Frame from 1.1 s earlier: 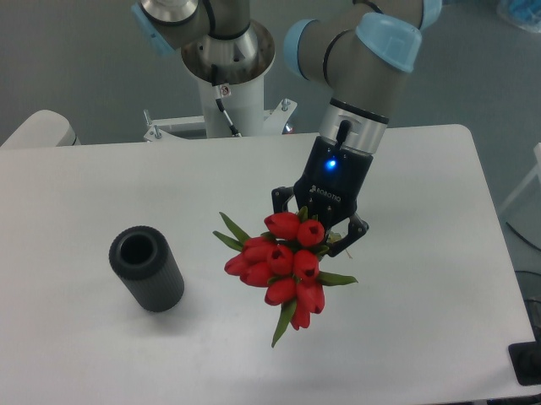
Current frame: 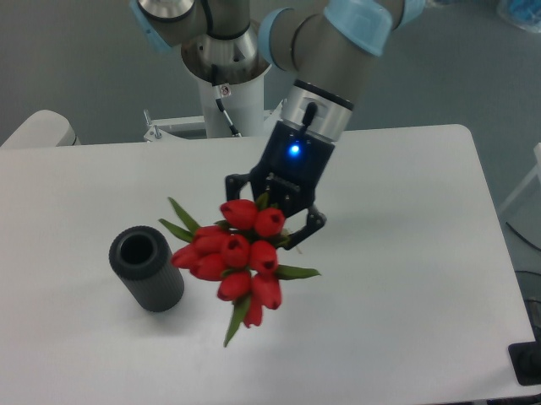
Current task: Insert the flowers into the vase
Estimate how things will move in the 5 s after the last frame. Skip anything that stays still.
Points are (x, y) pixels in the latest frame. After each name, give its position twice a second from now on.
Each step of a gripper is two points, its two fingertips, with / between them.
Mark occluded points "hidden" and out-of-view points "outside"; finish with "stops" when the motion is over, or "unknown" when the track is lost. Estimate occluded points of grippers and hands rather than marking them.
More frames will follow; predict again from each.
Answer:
red tulip bouquet: (239, 258) (162, 244) (85, 230) (54, 212) (32, 215) (34, 228) (46, 232) (53, 235) (64, 237) (74, 239) (87, 243)
gripper: (252, 268)/(239, 262) (183, 271)/(169, 262) (105, 251)/(93, 239) (70, 236)/(59, 223) (35, 242)/(27, 228) (43, 251)/(35, 238) (60, 254)/(53, 242) (71, 256)/(65, 244) (83, 259)/(77, 247) (93, 258)/(87, 246) (102, 266)/(91, 245)

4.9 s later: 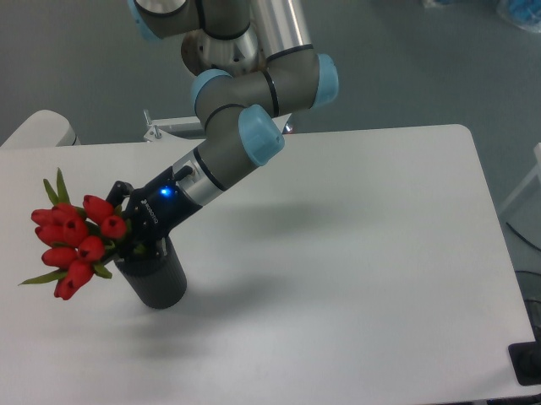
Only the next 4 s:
red tulip bouquet: (82, 241) (104, 251) (118, 247) (124, 246) stops
gripper: (101, 264)/(91, 246) (123, 276)/(99, 235) (146, 277)/(118, 231) (151, 265)/(123, 221) (163, 261)/(134, 218) (255, 253)/(216, 221) (352, 238)/(304, 217) (381, 241)/(330, 216) (403, 257)/(354, 224)

